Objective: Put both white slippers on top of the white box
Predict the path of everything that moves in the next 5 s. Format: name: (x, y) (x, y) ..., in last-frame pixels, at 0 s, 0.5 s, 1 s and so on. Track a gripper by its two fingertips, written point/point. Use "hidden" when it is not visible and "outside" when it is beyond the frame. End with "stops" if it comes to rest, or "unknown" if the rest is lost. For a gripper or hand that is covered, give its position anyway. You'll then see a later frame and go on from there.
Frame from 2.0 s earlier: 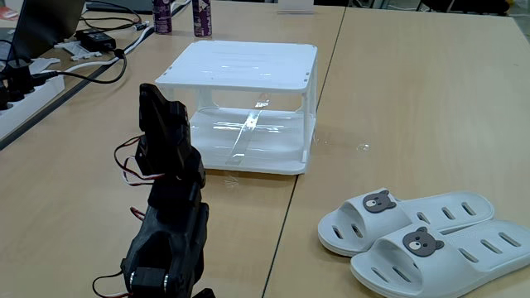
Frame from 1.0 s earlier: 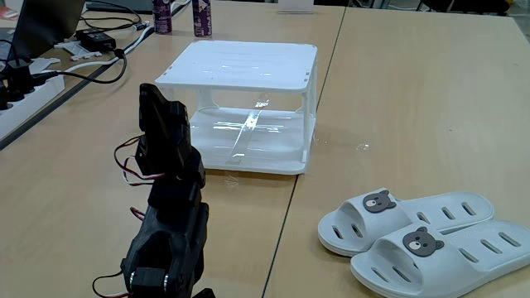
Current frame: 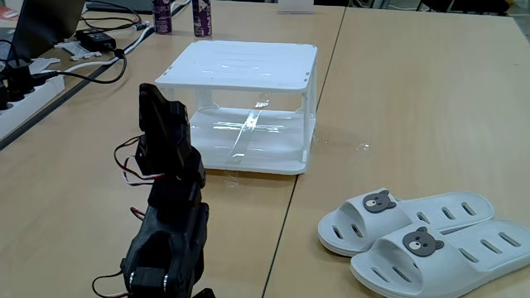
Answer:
white slipper with bear: (402, 219) (402, 219) (402, 219) (402, 219) (402, 219) (403, 219) (406, 219) (407, 219) (412, 199) (363, 93) (299, 28)
gripper: (146, 91)/(146, 91) (204, 53)/(204, 53) (233, 154)/(233, 154) (323, 200)/(323, 200) (346, 207)/(342, 218) (362, 184)/(359, 197) (397, 184)/(394, 196) (399, 187)/(396, 198) (406, 166)/(406, 166) (404, 34)/(404, 35) outside

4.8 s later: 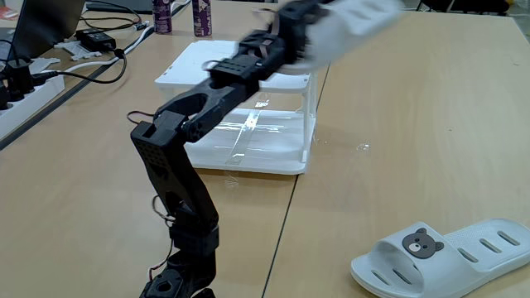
white slipper with bear: (335, 30) (245, 25) (178, 25) (191, 42) (191, 54) stops
gripper: (318, 1)/(317, 2) outside outside (195, 21)/(195, 21) (199, 20)/(197, 37) (197, 31)/(194, 48) (192, 14)/(189, 32) outside (239, 94)/(239, 94) (320, 188)/(320, 188) (375, 246)/(375, 247)

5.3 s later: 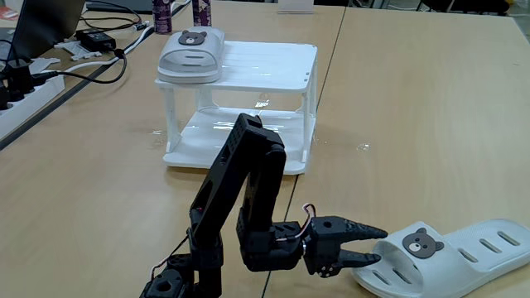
white slipper with bear: (441, 258) (442, 258) (459, 218) (476, 177) (438, 109) (322, 23) (252, 26) (258, 30) (261, 35) (260, 45) (259, 54)
gripper: (388, 237)/(384, 250) (421, 232)/(419, 246) (439, 222)/(436, 235) (460, 207)/(460, 208) (480, 64)/(480, 64) outside outside (257, 1)/(257, 2) (260, 9)/(260, 13) (261, 15)/(257, 33) (261, 31)/(256, 50)

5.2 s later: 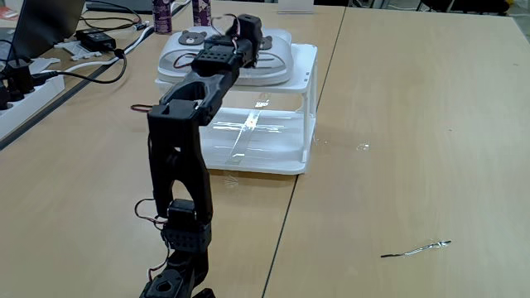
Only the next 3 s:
gripper: (261, 29)/(256, 48) outside (212, 48)/(212, 48) (235, 105)/(235, 105) (162, 56)/(162, 56) (151, 91)/(151, 91) (151, 91)/(151, 91)

